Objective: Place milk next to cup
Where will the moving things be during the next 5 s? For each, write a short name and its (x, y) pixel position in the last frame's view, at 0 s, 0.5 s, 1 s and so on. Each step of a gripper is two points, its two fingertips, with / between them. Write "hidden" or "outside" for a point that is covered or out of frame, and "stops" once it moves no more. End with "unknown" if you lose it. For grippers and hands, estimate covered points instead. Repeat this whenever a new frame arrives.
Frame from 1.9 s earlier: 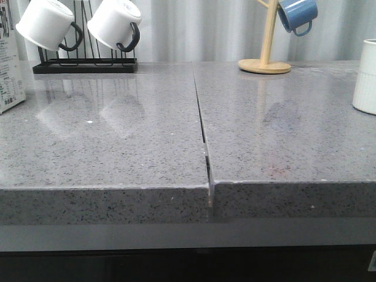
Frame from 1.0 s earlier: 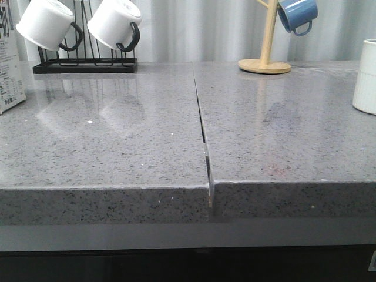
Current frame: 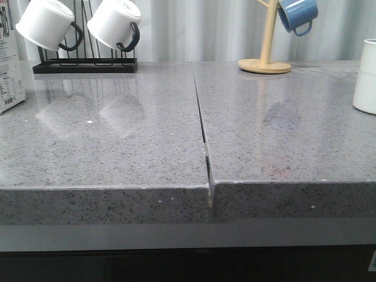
white HOME mug: (368, 77) (368, 77) (368, 77) (368, 77) (368, 77) (370, 76) (352, 51) (292, 37) (210, 56) (200, 73) (196, 80)
robot's right gripper: outside outside outside outside outside outside outside (334, 27)/(337, 27) (242, 54)/(245, 54) (226, 74)/(232, 74) (233, 66)/(251, 67)

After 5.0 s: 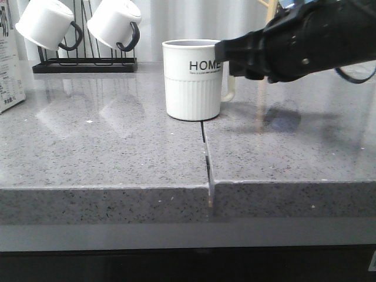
blue and white milk carton: (9, 58) (9, 58) (9, 58) (9, 58) (9, 58) (9, 58) (9, 58) (9, 58) (9, 58) (8, 53) (8, 49)
robot's left gripper: outside outside outside outside outside outside outside outside outside outside/(17, 44) outside/(18, 44)
robot's right gripper: (233, 66)/(251, 67) (303, 14)/(303, 14) outside outside outside outside outside outside stops

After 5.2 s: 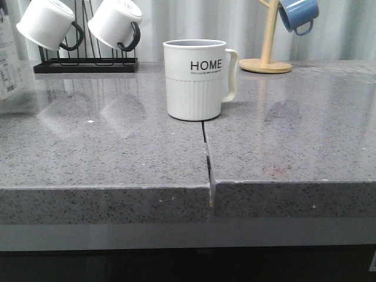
blue and white milk carton: (8, 47) (36, 34) (105, 43) (112, 53) (116, 59) stops
robot's left gripper: outside/(19, 32) (43, 4)/(80, 1) (117, 24)/(152, 16) (132, 45)/(166, 39) (128, 46)/(178, 37) (106, 39)/(164, 29) outside outside outside outside outside

